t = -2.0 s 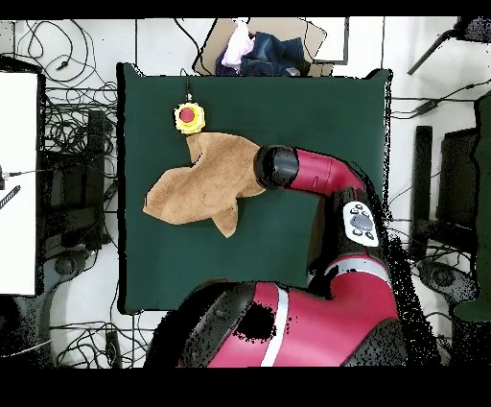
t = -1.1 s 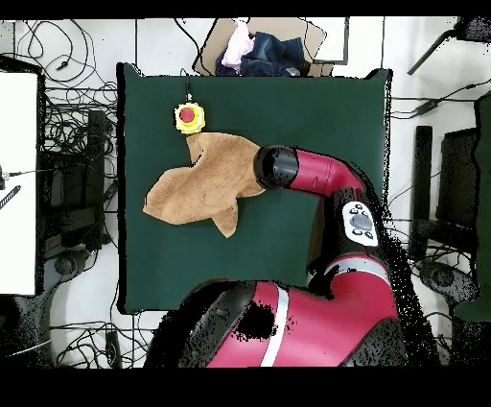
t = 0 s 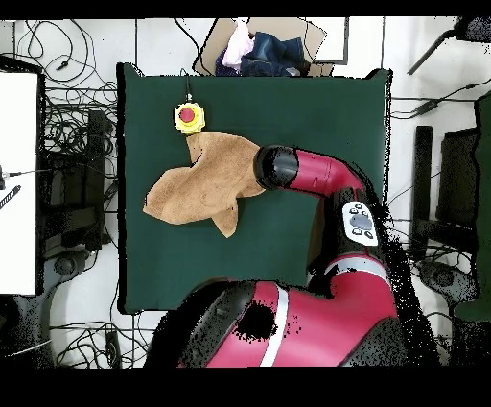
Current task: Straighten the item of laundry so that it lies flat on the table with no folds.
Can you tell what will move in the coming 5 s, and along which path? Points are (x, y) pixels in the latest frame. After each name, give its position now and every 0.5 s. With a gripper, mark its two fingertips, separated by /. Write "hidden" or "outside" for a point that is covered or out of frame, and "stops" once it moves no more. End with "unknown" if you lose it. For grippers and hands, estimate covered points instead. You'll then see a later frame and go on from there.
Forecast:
gripper: (270, 157)/(283, 161) (270, 157)/(283, 161) (276, 159)/(277, 159) (277, 158)/(277, 158) (277, 158)/(277, 158) (277, 158)/(277, 158) (282, 158)/(282, 158) (291, 156)/(291, 156) (298, 157)/(298, 157) (303, 157)/(303, 157) (298, 155)/(298, 155)

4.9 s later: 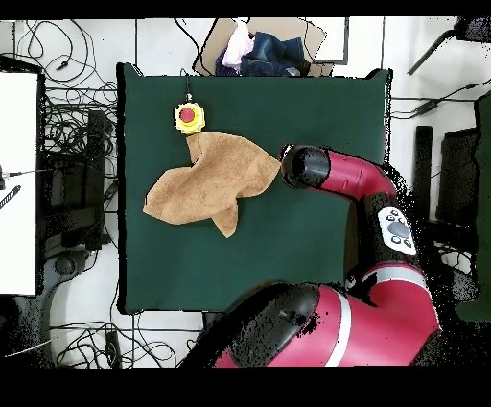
gripper: (298, 155)/(298, 155) (281, 152)/(294, 155) (276, 151)/(288, 154) (276, 151)/(289, 154) (277, 148)/(290, 152) (278, 141)/(291, 145) (270, 139)/(283, 142) (269, 139)/(283, 142) (276, 146)/(289, 150) stops

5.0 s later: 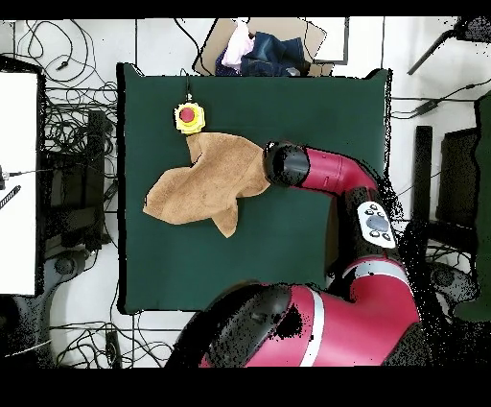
gripper: (276, 149)/(289, 153) (274, 152)/(286, 155) (272, 154)/(285, 157) (273, 153)/(286, 156) (270, 150)/(283, 154) (263, 153)/(276, 156) (264, 151)/(277, 154) stops

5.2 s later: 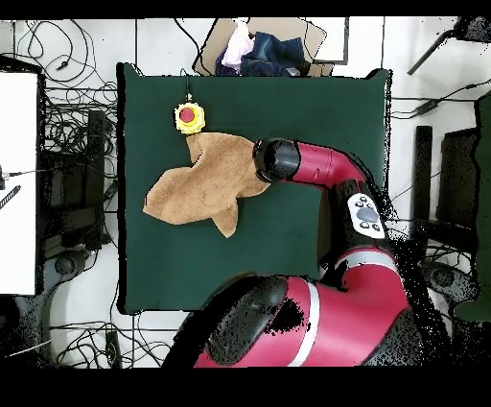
gripper: (265, 150)/(277, 153) (265, 148)/(277, 151) (264, 147)/(277, 150) (264, 147)/(276, 150) (257, 144)/(270, 146) (255, 135)/(268, 137) (256, 134)/(270, 136) stops

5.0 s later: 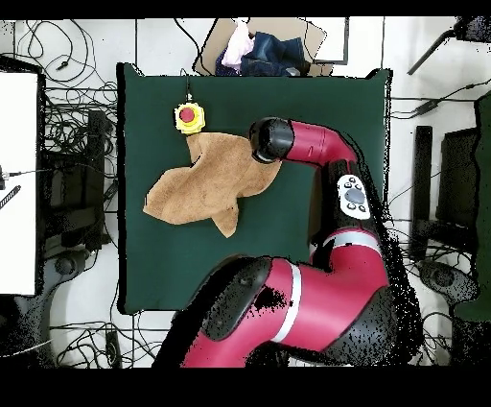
gripper: (260, 133)/(273, 136) (255, 132)/(268, 135) (255, 135)/(267, 137) (257, 132)/(270, 135) (259, 122)/(272, 125) (256, 125)/(269, 127) (252, 131)/(266, 134) (252, 146)/(265, 149) (256, 153)/(269, 157) (253, 153)/(266, 157) (245, 145)/(258, 148)

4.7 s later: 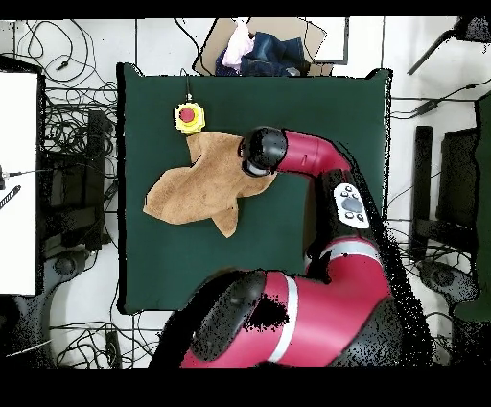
gripper: (247, 149)/(260, 152) (246, 136)/(258, 139) (247, 131)/(259, 134) (247, 131)/(259, 134) (249, 129)/(262, 132) (262, 122)/(262, 122) (263, 120)/(263, 120) (257, 117)/(271, 119) (256, 120)/(270, 123) (258, 122)/(271, 124) (254, 125)/(269, 128)

